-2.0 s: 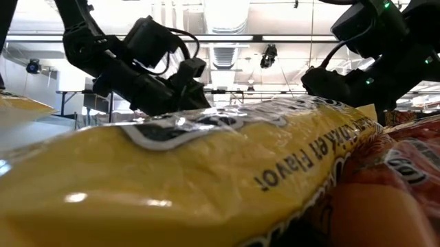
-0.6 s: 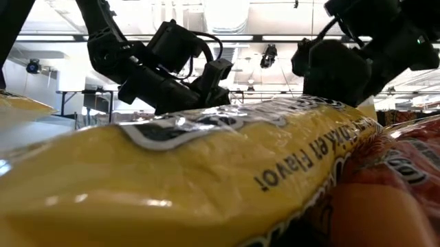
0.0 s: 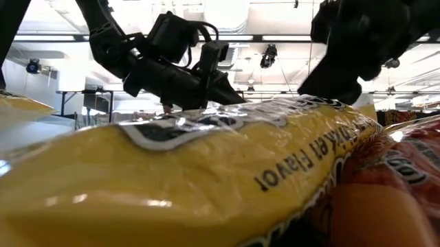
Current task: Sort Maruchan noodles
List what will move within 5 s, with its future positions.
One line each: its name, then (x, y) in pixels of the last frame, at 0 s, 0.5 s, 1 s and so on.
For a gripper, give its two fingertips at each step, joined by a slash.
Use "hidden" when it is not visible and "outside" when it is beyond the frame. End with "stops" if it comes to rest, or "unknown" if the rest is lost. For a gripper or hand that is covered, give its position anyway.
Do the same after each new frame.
pink and cream ramen packet: hidden (251, 86) (208, 106) hidden hidden hidden hidden hidden hidden hidden hidden
robot's left gripper: (248, 125)/(253, 112) (242, 88)/(245, 78) (210, 112)/(214, 107) (203, 119)/(210, 113) (221, 95)/(227, 83) (229, 89)/(233, 76) (231, 86)/(235, 73) (238, 80)/(241, 64) (253, 109)/(259, 88) (257, 118)/(264, 97) (257, 119)/(263, 97)
robot's right gripper: (297, 101)/(297, 109) (299, 94)/(298, 103) (299, 94)/(298, 103) (299, 94)/(298, 104) (346, 91)/(344, 111) outside outside (376, 153)/(378, 155) (381, 124)/(381, 126) (382, 153)/(383, 152) (318, 151)/(321, 148)

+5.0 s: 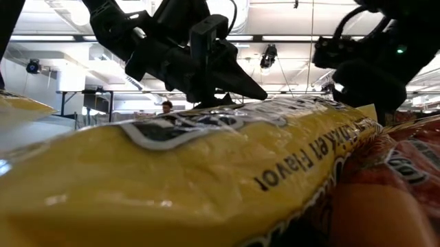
robot's left gripper: (257, 119)/(263, 97) (259, 147)/(268, 128) (247, 170)/(258, 158) (246, 170)/(257, 160) (246, 170)/(256, 161) (247, 167)/(258, 158) (248, 166)/(259, 157) (249, 160)/(260, 151) (246, 138)/(255, 127) (243, 124)/(252, 111) (242, 114)/(250, 100)
robot's right gripper: (318, 151)/(321, 148) (309, 113)/(312, 114) (329, 88)/(332, 94) (345, 104)/(357, 114) (327, 116)/(345, 137) (311, 128)/(327, 150) (296, 138)/(310, 155) (297, 138)/(307, 149) (298, 135)/(306, 145) (293, 110)/(299, 118) (294, 90)/(301, 95)

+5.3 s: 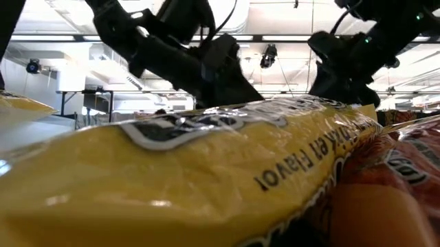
red ramen packet: hidden hidden hidden hidden hidden hidden hidden hidden hidden (293, 91) (331, 74)
robot's left gripper: (258, 116)/(266, 106) (266, 120)/(276, 115) (263, 128)/(273, 125) (256, 164)/(265, 165) (253, 168)/(261, 170) (252, 168)/(261, 171) (253, 168)/(262, 170) (253, 162)/(261, 161) (236, 151)/(243, 147) stops
robot's right gripper: (303, 111)/(310, 117) (307, 148)/(316, 150) (294, 142)/(302, 150) (320, 137)/(328, 142) (326, 123)/(343, 132) (310, 139)/(331, 156) (288, 147)/(307, 168) (289, 154)/(299, 165) (287, 143)/(294, 151) (289, 101)/(295, 108) (329, 83)/(335, 83)

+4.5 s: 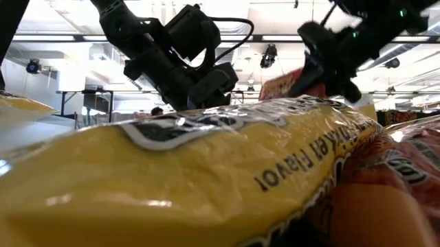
red ramen packet: (293, 91) (331, 74) (344, 83) (358, 93) (363, 104) (370, 117) (371, 121) stops
robot's left gripper: (236, 152)/(243, 147) (237, 149)/(245, 145) (238, 148)/(246, 143) (239, 148)/(247, 142) (240, 147)/(247, 142) (240, 147)/(248, 142) (240, 147)/(248, 143) (244, 143)/(251, 138) stops
robot's right gripper: (289, 101)/(295, 108) (329, 83)/(335, 83) (352, 99)/(358, 97) (357, 104)/(358, 100) (354, 106)/(356, 100) (365, 108)/(367, 100) (376, 113)/(382, 107) (366, 112)/(378, 115) (428, 114)/outside outside outside

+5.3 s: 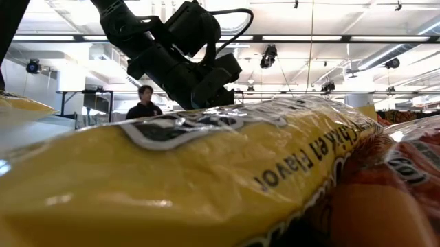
robot's left gripper: (245, 142)/(251, 139) (245, 142)/(251, 138) (246, 140)/(252, 137) (246, 140)/(253, 136) (267, 129)/(273, 109) (274, 155)/(287, 128) (291, 150)/(303, 120) (309, 155)/(324, 126) (321, 152)/(336, 123) (321, 139)/(329, 122) (320, 116)/(327, 101)
robot's right gripper: outside outside outside (342, 141)/(348, 147) (349, 125)/(352, 132) (377, 168)/(372, 166) (386, 171)/(378, 167) (380, 169)/(372, 165) (394, 166)/(383, 163) (388, 134)/(378, 137) (437, 110)/(414, 124)

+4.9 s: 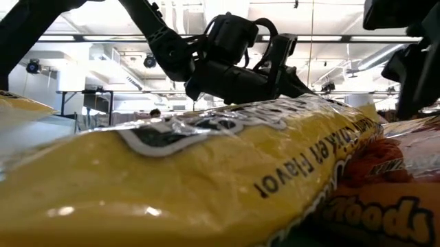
pink and cream ramen packet: hidden (335, 86) (307, 91) (253, 88) (227, 98) (221, 108) (217, 113) hidden hidden hidden hidden
robot's left gripper: (320, 122)/(327, 106) (323, 90)/(329, 77) (300, 86)/(305, 77) (246, 77)/(251, 72) (219, 99)/(223, 97) (220, 113)/(224, 112) (208, 116)/(212, 118) (198, 106)/(202, 110) (186, 97)/(191, 95) (182, 74)/(188, 68) (182, 73)/(188, 68)
robot's right gripper: (421, 114)/(402, 124) outside/(429, 119) outside/(430, 116) (417, 100)/(393, 112) (393, 97)/(375, 106) (387, 95)/(372, 105) (383, 94)/(374, 107) (377, 92)/(371, 105) (361, 77)/(365, 102) (393, 29)/(385, 90) outside

